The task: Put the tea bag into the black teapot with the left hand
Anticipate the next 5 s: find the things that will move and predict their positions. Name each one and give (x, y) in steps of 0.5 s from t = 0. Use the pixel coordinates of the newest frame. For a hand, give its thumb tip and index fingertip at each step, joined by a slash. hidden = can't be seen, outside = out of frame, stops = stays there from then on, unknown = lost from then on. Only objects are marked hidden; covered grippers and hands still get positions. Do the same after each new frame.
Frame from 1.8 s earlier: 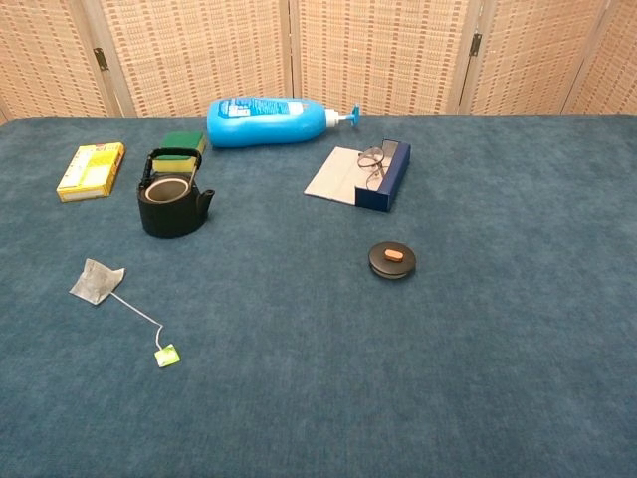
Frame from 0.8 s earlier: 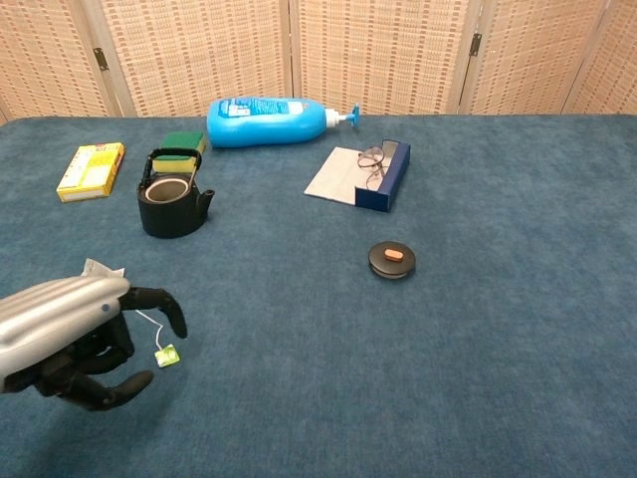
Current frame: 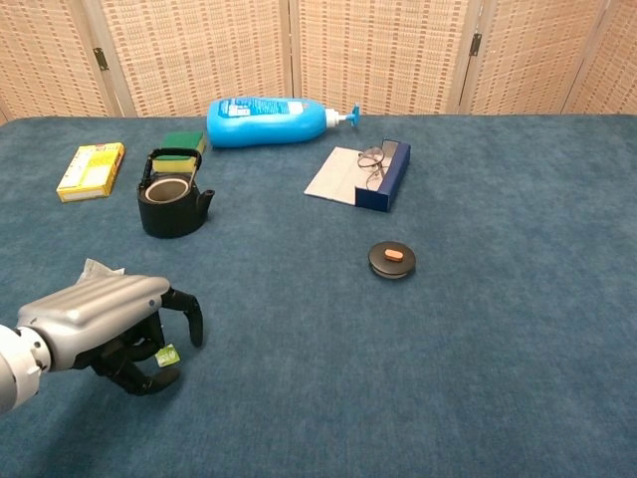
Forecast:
tea bag with string and tag: (99, 284) (99, 284) (99, 284) (99, 284) (103, 285) (123, 263) (166, 214) (177, 178) (135, 180) (189, 172) (210, 167)
left robot hand: (176, 373)/(197, 344) (163, 369)/(173, 350) (161, 365)/(155, 357) (152, 349)/(135, 348) (133, 274)/(110, 279) (116, 166)/(89, 169) (128, 76)/(103, 72) (157, 52)/(138, 44) (164, 75)/(149, 67) (172, 71)/(157, 62) (163, 65)/(147, 56)

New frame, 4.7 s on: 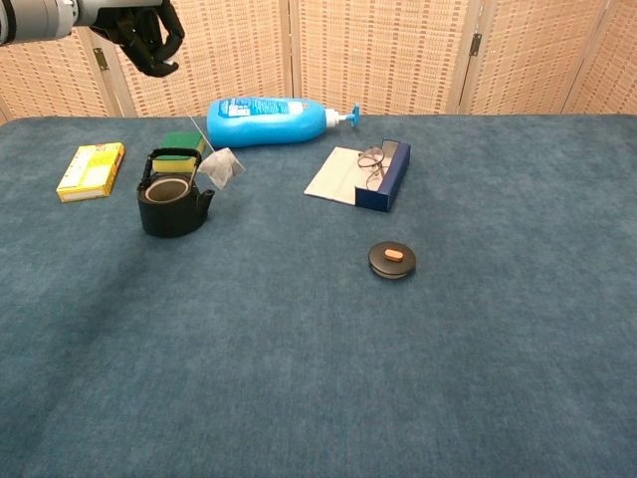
tea bag with string and tag: (220, 166) (203, 167) (130, 160) (134, 157) (138, 165) (158, 184) (163, 188) stops
left robot hand: (175, 66)/(160, 56) (154, 65)/(137, 56) (133, 43)/(114, 35) (128, 48)/(110, 41) (130, 56)/(111, 46) (148, 87)/(127, 79) (155, 146)/(135, 141) (152, 192)/(130, 189) (147, 210)/(124, 208) (137, 245)/(184, 178) (122, 258)/(179, 172)

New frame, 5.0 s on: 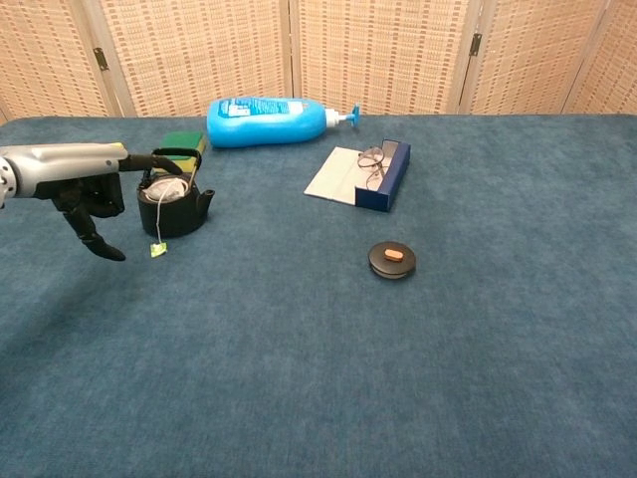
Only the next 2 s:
left robot hand: (122, 258)/(179, 172) (115, 258)/(169, 183) (115, 262)/(166, 193) (119, 257)/(165, 184) (115, 207)/(156, 122)

